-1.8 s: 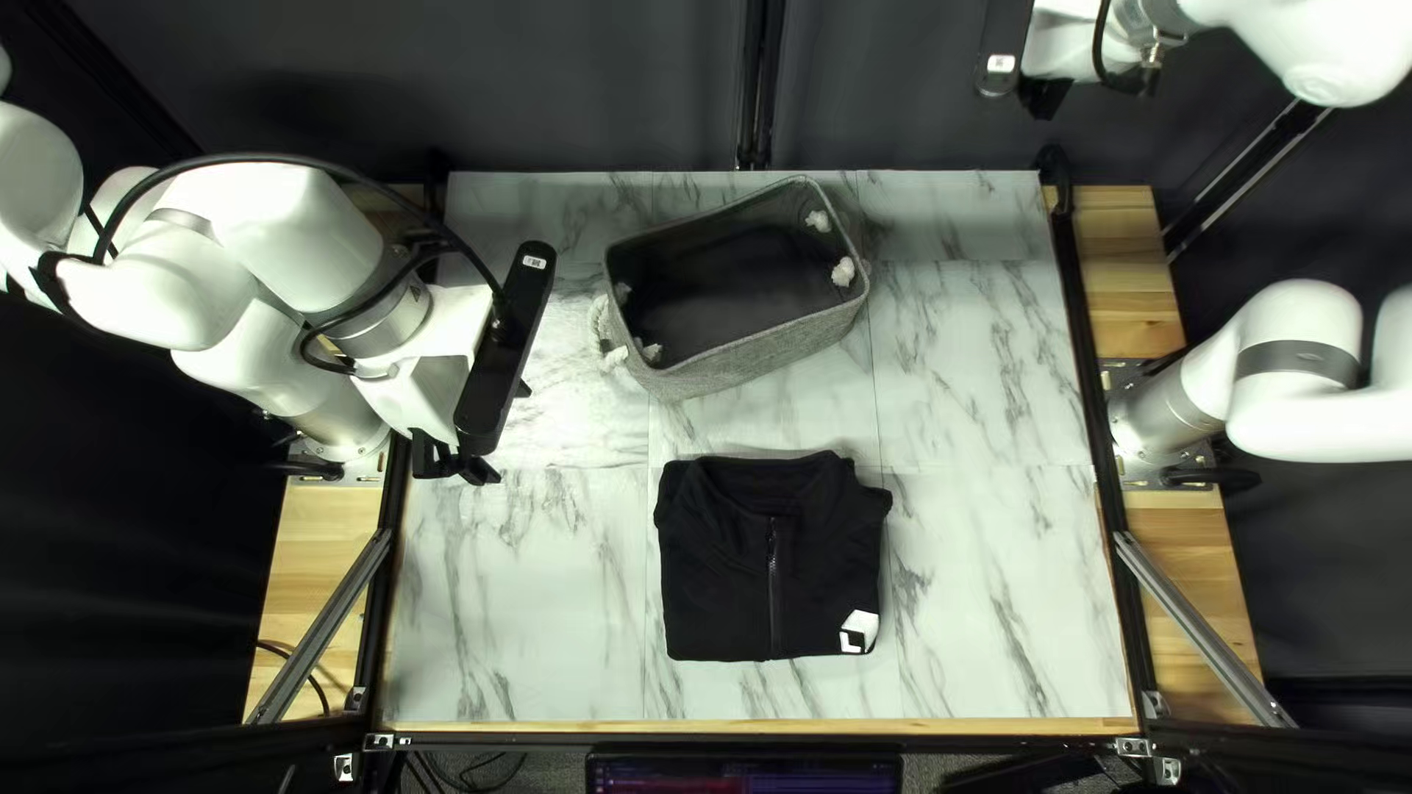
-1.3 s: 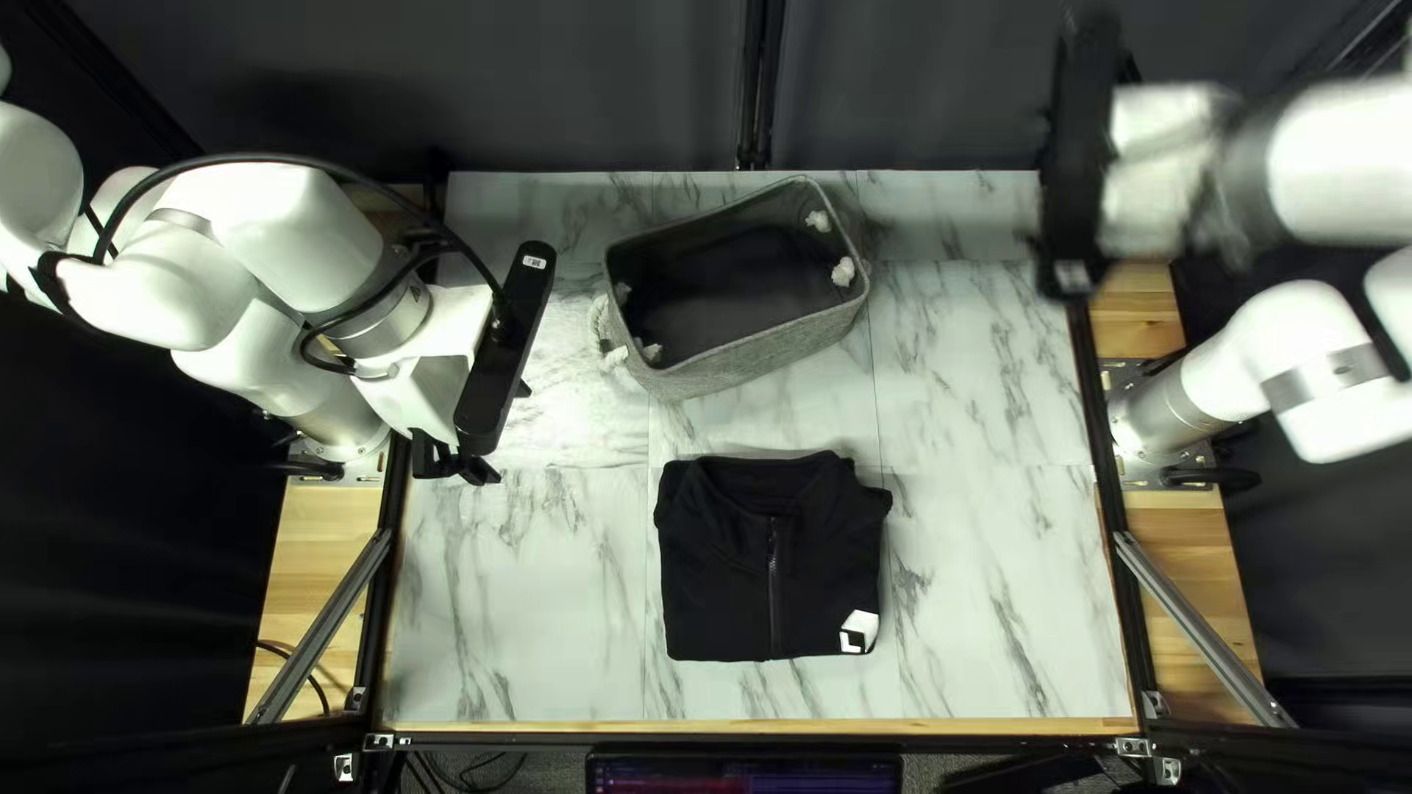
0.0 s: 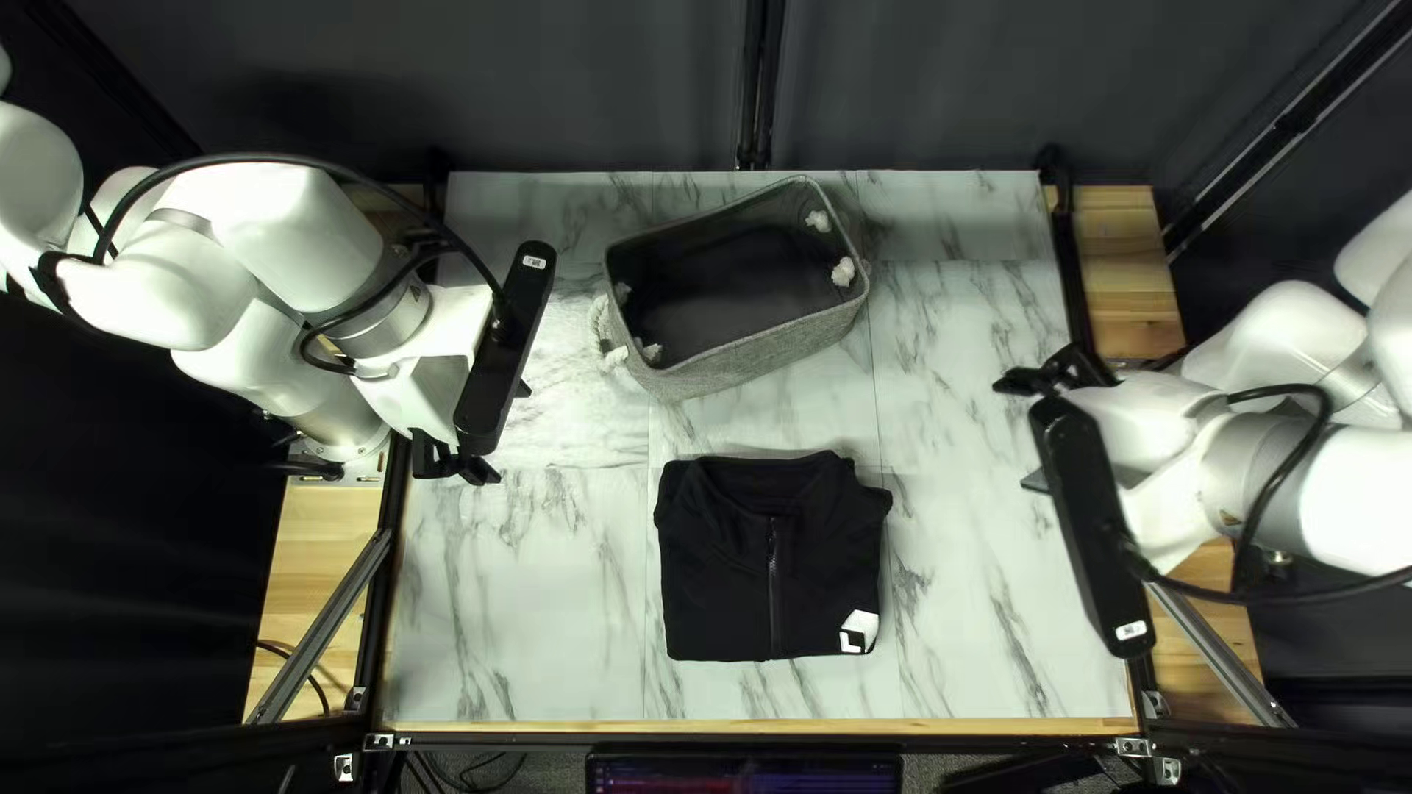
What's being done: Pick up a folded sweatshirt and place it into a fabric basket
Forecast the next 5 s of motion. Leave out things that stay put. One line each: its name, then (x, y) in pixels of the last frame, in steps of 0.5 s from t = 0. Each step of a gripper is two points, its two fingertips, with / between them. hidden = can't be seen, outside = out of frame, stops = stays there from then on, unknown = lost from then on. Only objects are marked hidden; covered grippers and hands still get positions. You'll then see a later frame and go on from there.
right gripper: (1021, 483)/(993, 386) (975, 497)/(943, 420) (930, 511)/(894, 454) (902, 521)/(866, 476) (887, 529)/(854, 490) (872, 538)/(841, 504) (865, 534)/(839, 505) (863, 506)/(840, 488) (852, 501)/(832, 487) (842, 507)/(828, 505) (820, 507)/(805, 507)

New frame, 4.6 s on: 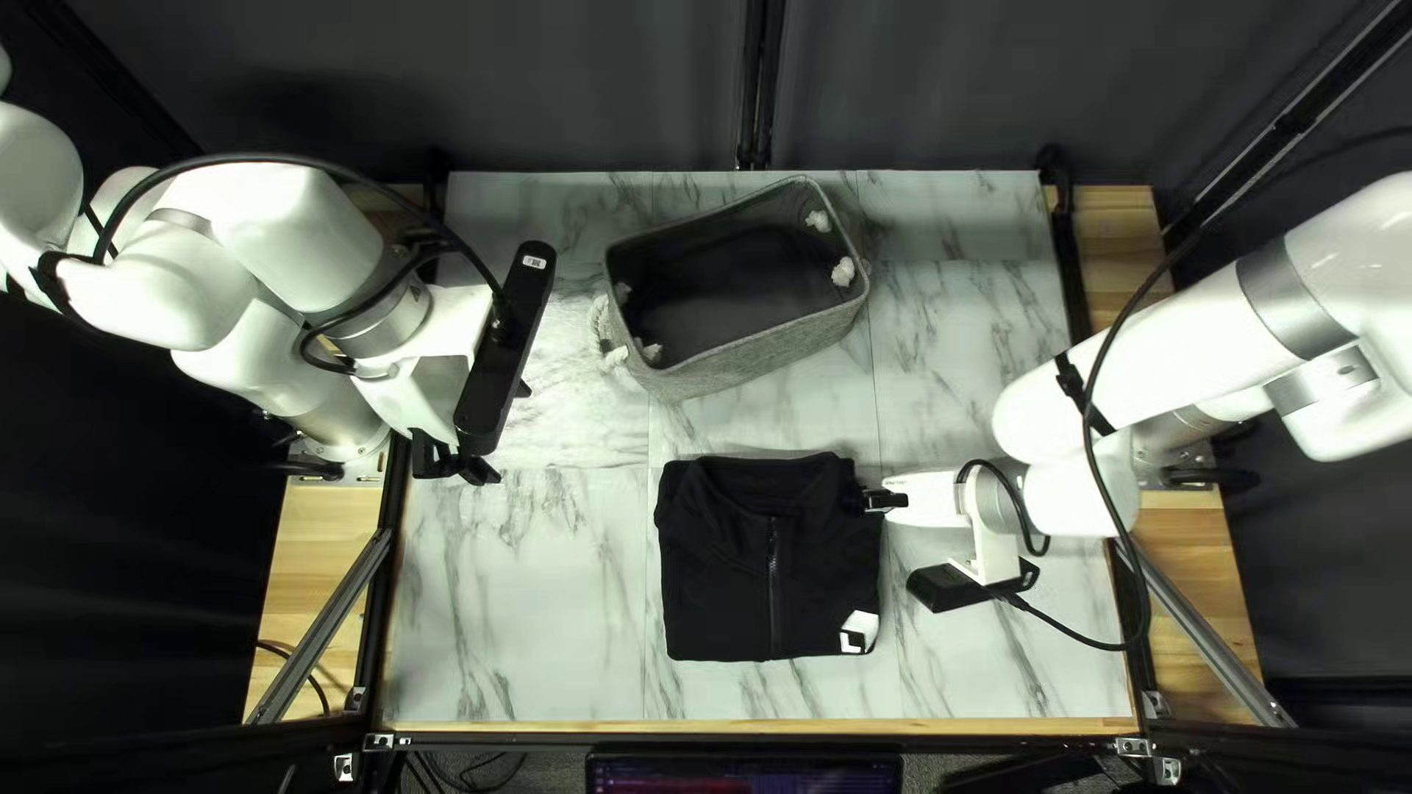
right gripper: (841, 507)/(827, 507) (818, 507)/(803, 507) (812, 508)/(796, 510) (805, 510)/(790, 512) (797, 512)/(792, 512) (804, 511)/(799, 511) (817, 502)/(813, 501) (817, 504)/(813, 502) (828, 506)/(819, 500) stops

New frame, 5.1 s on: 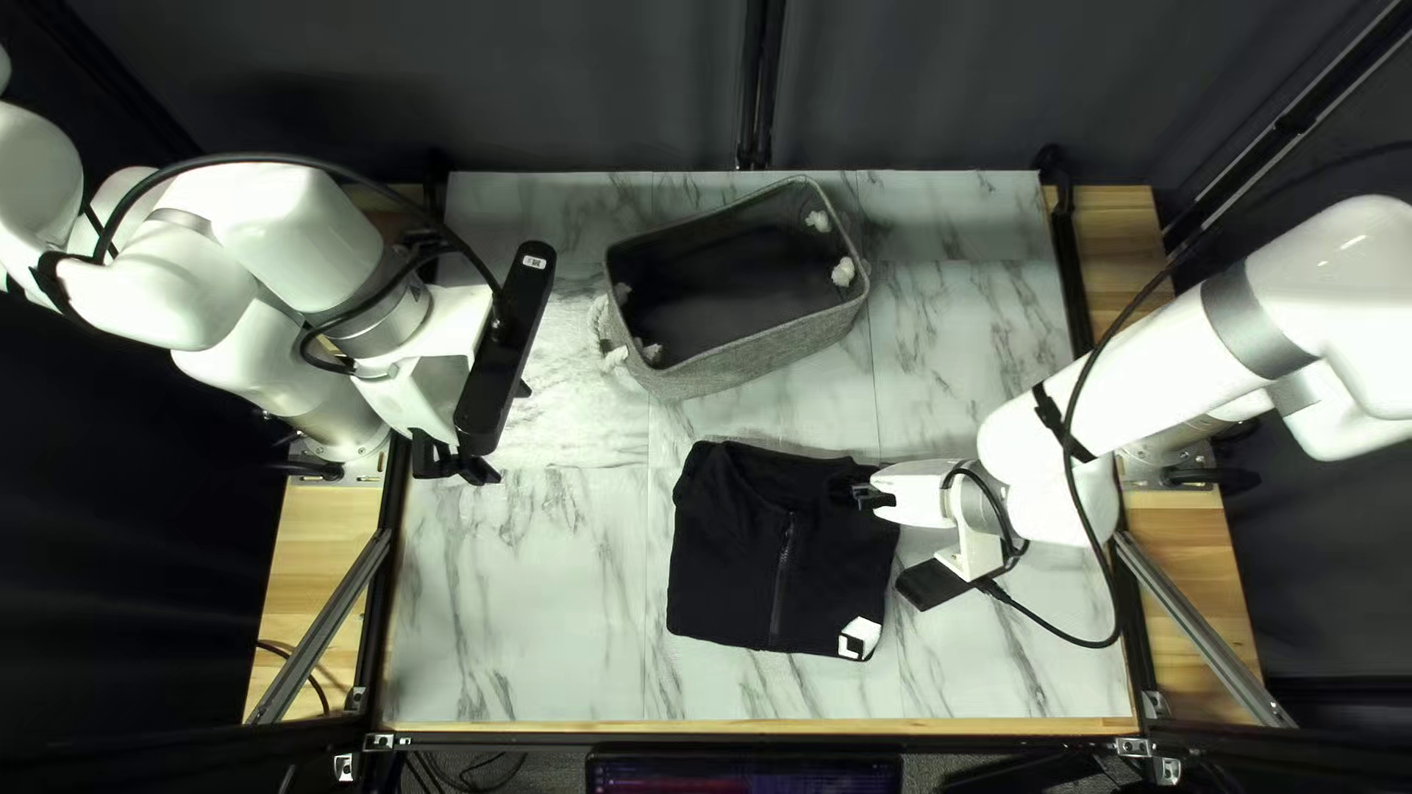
left gripper: (499, 479)/(529, 393) (499, 479)/(529, 393) (499, 479)/(529, 393) (499, 479)/(529, 393) (552, 495)/(566, 415) (609, 521)/(609, 446) (662, 544)/(650, 477) (686, 540)/(667, 485) (708, 534)/(681, 492) (722, 533)/(690, 498) (724, 536)/(695, 502)

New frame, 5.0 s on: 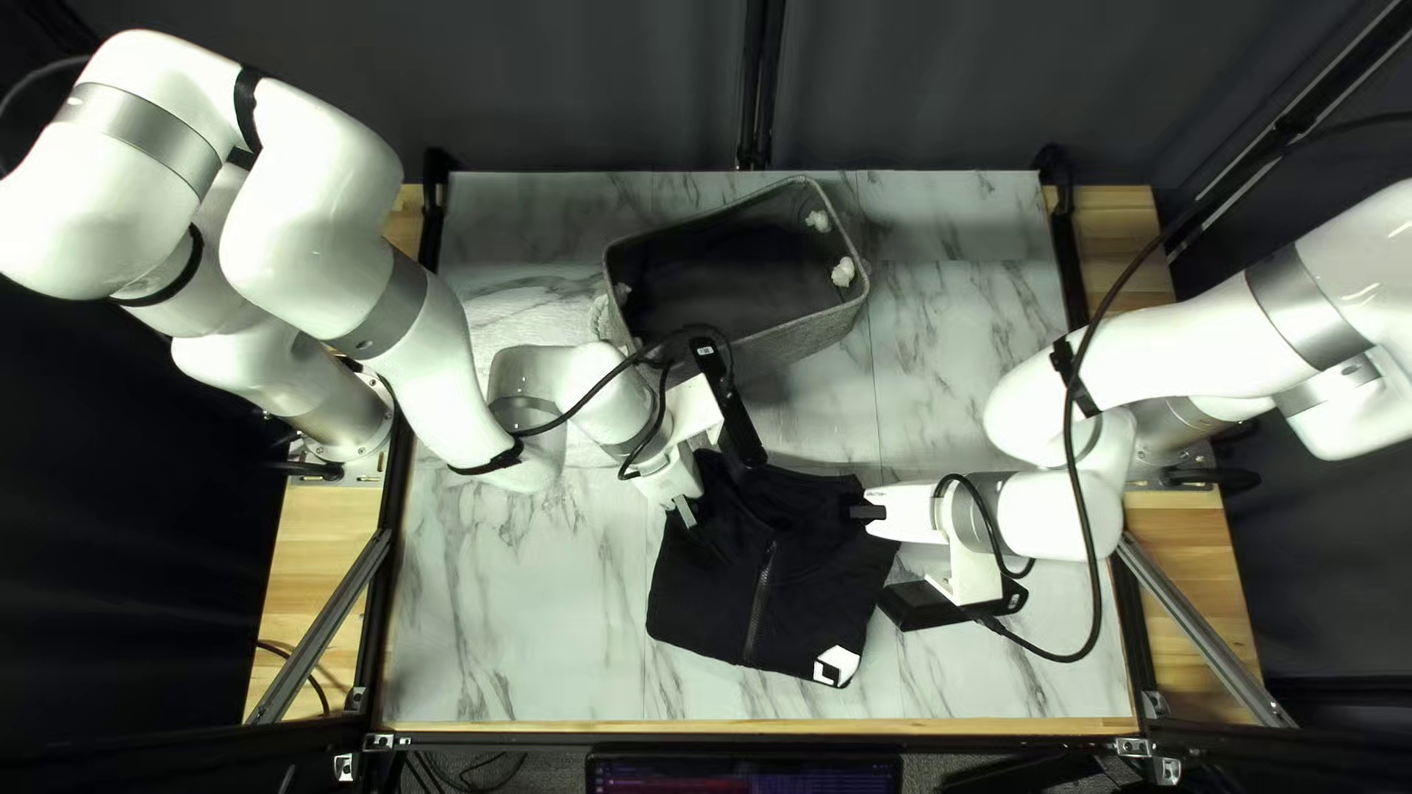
folded black sweatshirt: (770, 567) (770, 567) (768, 567) (770, 567) (768, 546) (761, 490) (759, 426) (743, 318) (723, 232) (722, 215) (727, 236)
left gripper: (724, 536)/(695, 503) (730, 540)/(703, 509) (721, 538)/(713, 527) (702, 538)/(698, 529) (687, 532)/(683, 523) (671, 491)/(667, 483) (658, 437)/(654, 428) (632, 321)/(628, 312) (606, 208)/(602, 199) (612, 194)/(607, 186) (624, 226)/(619, 218)
right gripper: (812, 512)/(808, 510) (812, 512)/(808, 510) (810, 514)/(805, 512) (812, 505)/(807, 503) (810, 491)/(805, 489) (812, 441)/(807, 439) (810, 362)/(805, 359) (792, 230)/(788, 228) (768, 125)/(763, 121) (751, 97)/(747, 92) (750, 118)/(745, 114)

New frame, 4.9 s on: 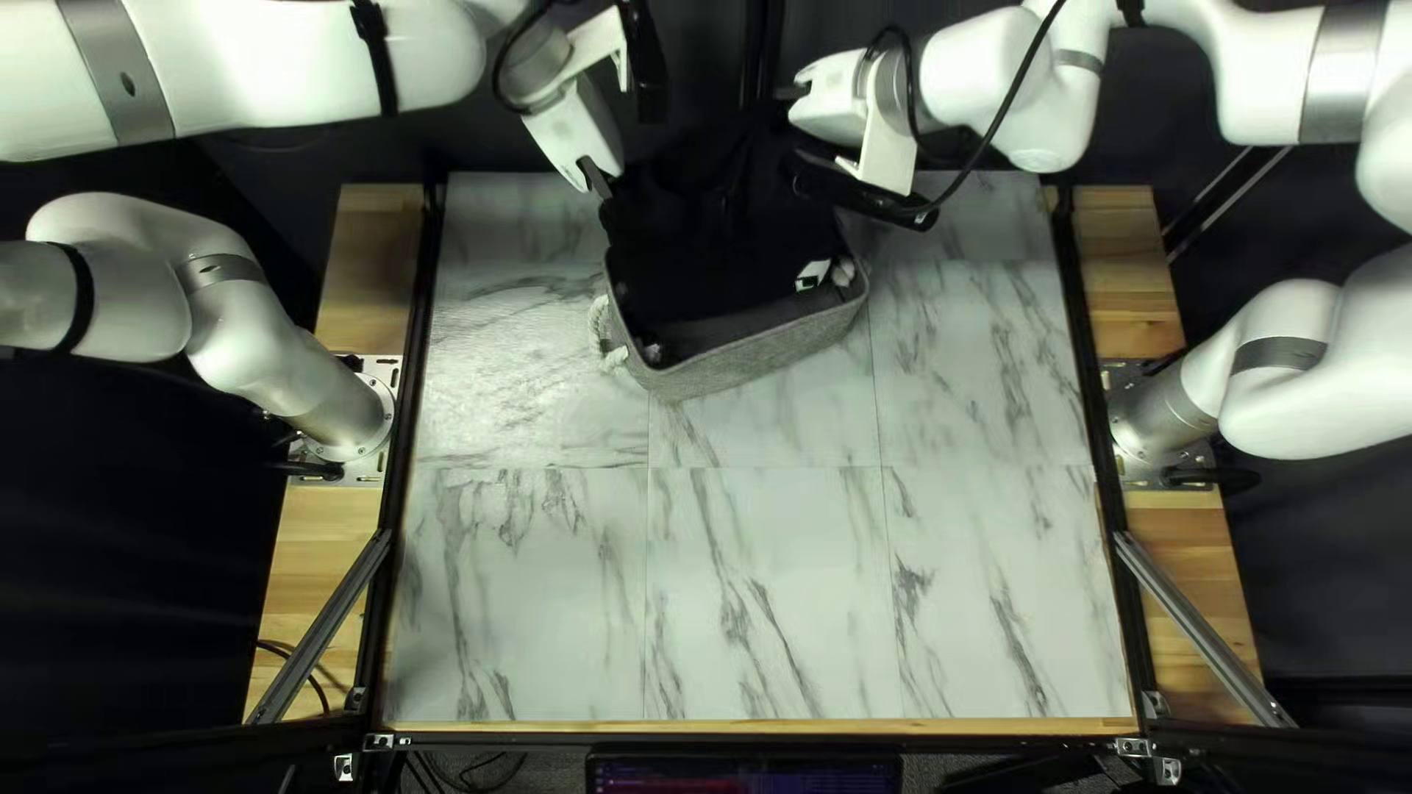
folded black sweatshirt: (726, 223) (730, 278) (726, 337) (721, 347) (718, 354) stops
gray fabric basket: (737, 289) (737, 300) (728, 355) (725, 361) (722, 367) stops
left gripper: (620, 210)/(615, 201) (635, 280)/(630, 271) (646, 342)/(642, 333) (637, 353)/(633, 344) (630, 368)/(626, 358) (625, 387)/(621, 374) (625, 387)/(624, 353) (627, 385)/(629, 325) (639, 412)/(639, 350) (657, 418)/(650, 357) (666, 401)/(655, 345)
right gripper: (746, 101)/(741, 97) (763, 171)/(758, 167) (774, 229)/(770, 212) (794, 237)/(787, 204) (845, 245)/(823, 196) (921, 254)/(875, 189) (937, 257)/(886, 187) (940, 258)/(887, 187) (940, 258)/(887, 187) (941, 258)/(888, 185) (947, 255)/(896, 178)

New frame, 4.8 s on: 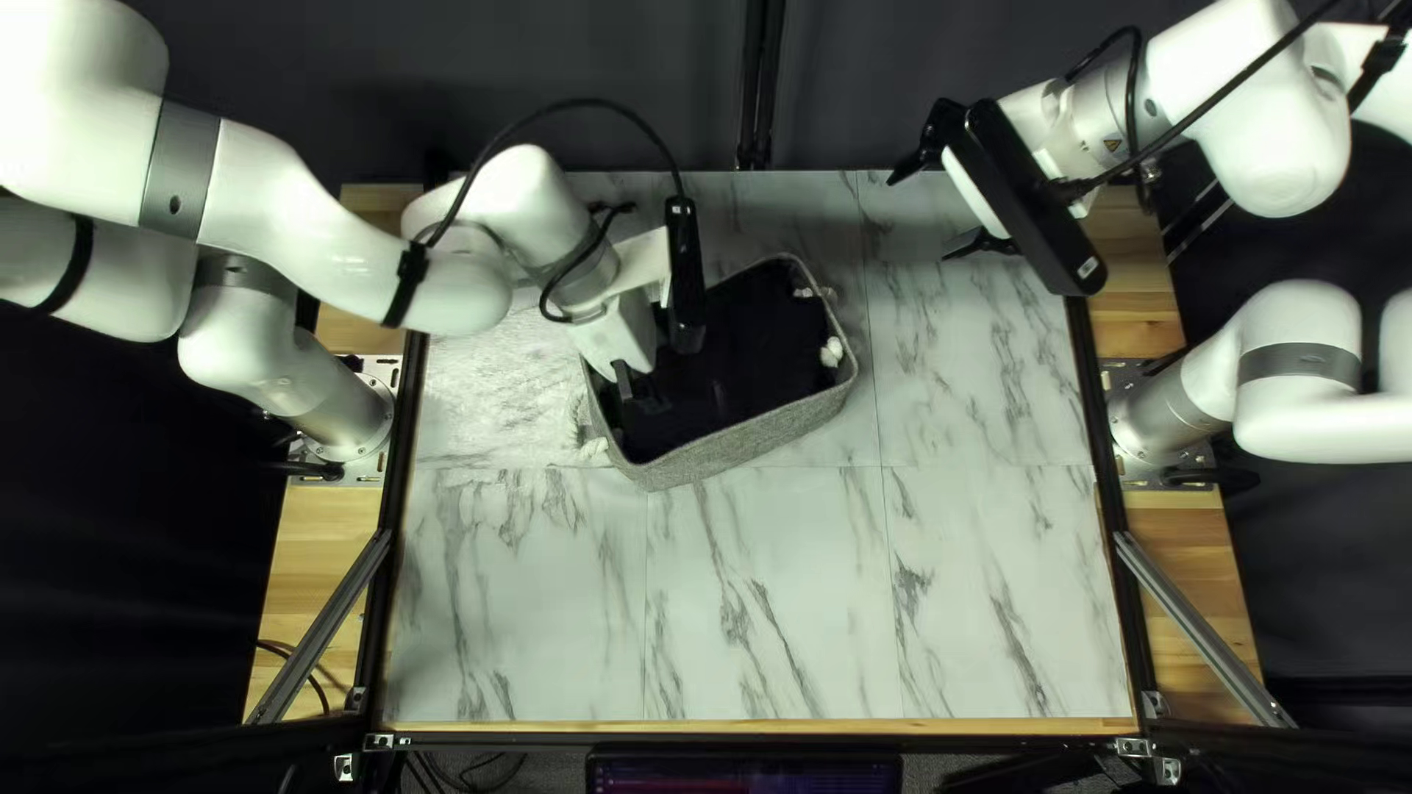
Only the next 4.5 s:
left gripper: (668, 406)/(657, 348) (663, 396)/(653, 342) (658, 387)/(649, 335) (653, 378)/(644, 329) (644, 395)/(641, 379) (643, 404)/(640, 395) (633, 375)/(628, 349) (579, 309)/(572, 255) (530, 272)/(524, 206) (490, 251)/(485, 179)
right gripper: (942, 258)/(889, 183) (952, 251)/(903, 172) (961, 244)/(917, 161) (970, 236)/(931, 150) (974, 236)/(936, 150) (974, 238)/(935, 152) (977, 223)/(939, 137) (991, 171)/(951, 77) (1014, 141)/(978, 41) (1041, 126)/(1010, 21)

